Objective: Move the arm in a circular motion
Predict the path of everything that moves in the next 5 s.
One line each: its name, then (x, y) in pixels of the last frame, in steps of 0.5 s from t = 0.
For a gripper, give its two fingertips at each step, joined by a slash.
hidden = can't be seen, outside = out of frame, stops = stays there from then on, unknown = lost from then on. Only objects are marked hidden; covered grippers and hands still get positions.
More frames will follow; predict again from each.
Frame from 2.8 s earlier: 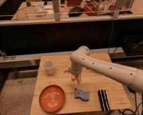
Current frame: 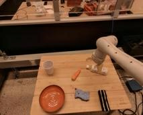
robot gripper: (86, 60)/(99, 72) (89, 63)/(102, 75) (88, 64)/(101, 77) stops

